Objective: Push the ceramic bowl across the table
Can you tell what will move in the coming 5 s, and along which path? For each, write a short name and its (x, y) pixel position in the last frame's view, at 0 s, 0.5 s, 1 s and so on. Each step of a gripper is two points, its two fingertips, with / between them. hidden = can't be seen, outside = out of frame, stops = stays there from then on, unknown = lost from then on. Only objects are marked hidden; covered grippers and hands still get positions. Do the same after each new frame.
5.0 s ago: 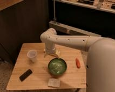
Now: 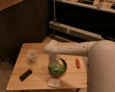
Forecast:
robot's right gripper: (61, 66)/(49, 66) (63, 67)/(50, 67) (64, 68)/(51, 68) (65, 69)/(53, 69) (66, 70)/(54, 71) (65, 71)/(56, 71) (64, 72)/(59, 72) (64, 72)/(60, 72) (63, 73)/(61, 73) stops

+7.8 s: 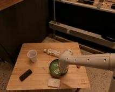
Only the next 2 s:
green ceramic bowl: (59, 68) (58, 69) (58, 69) (58, 70) (57, 70)
robot's right gripper: (62, 72)/(60, 72) (62, 73)/(60, 73) (60, 74)/(58, 74) (57, 75)/(55, 75) (54, 75)/(52, 76)

